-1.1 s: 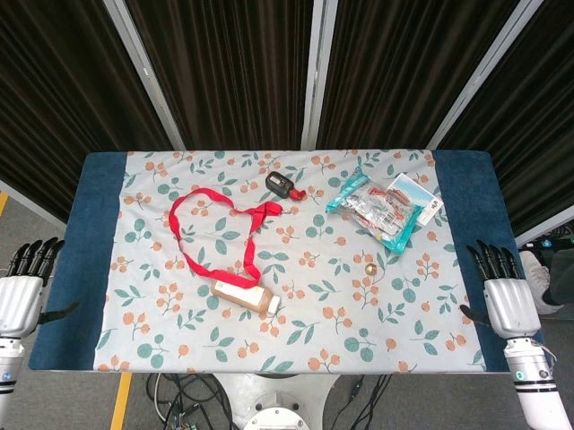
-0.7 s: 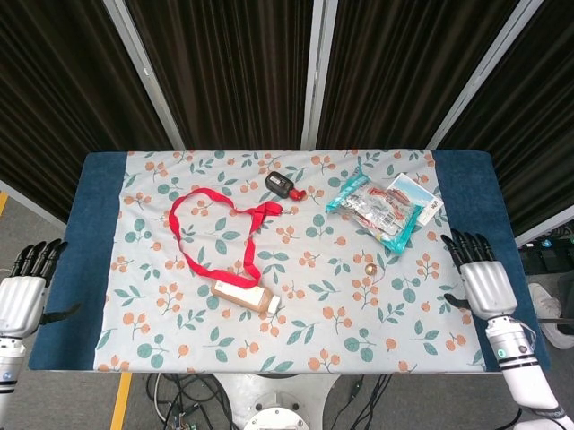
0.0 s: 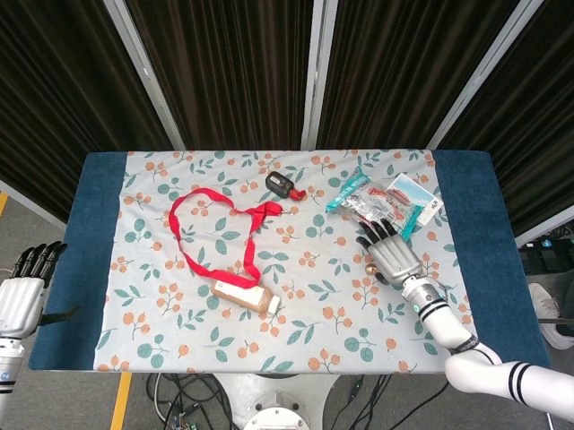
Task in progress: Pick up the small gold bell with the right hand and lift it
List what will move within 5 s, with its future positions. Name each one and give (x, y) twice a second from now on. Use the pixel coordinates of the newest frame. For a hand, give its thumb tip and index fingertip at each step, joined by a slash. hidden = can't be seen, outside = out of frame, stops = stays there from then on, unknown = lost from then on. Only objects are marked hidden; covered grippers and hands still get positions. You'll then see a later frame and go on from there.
small gold bell: (370, 269) (370, 269) (370, 269) (370, 269) (370, 269) (370, 268) (366, 259) (354, 230) (346, 236) (372, 225) hidden
right robot hand: (376, 274)/(357, 238) (376, 271)/(363, 246) (374, 270)/(365, 255) (372, 268)/(367, 260) (371, 267)/(369, 262) (370, 266)/(368, 262) (369, 257)/(367, 254) (361, 232)/(360, 227) (354, 238)/(352, 234) (381, 227)/(380, 223) (380, 238)/(378, 234)

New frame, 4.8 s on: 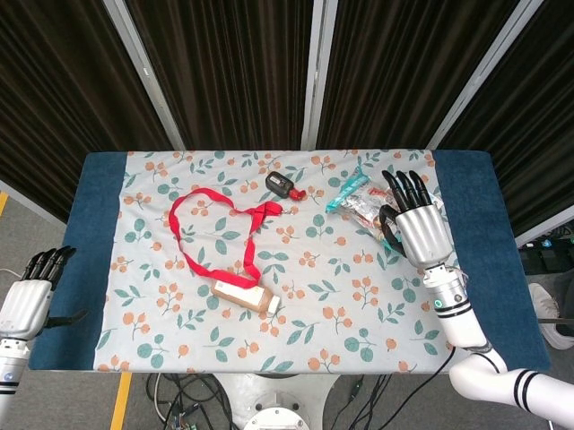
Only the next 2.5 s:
small gold bell: hidden (369, 256) (376, 276) hidden (370, 277) (370, 277)
right robot hand: (384, 226)/(383, 221) (374, 257)/(371, 253) (377, 275)/(373, 271) (375, 276)/(371, 271) (380, 279)/(373, 269) (445, 284)/(442, 228)

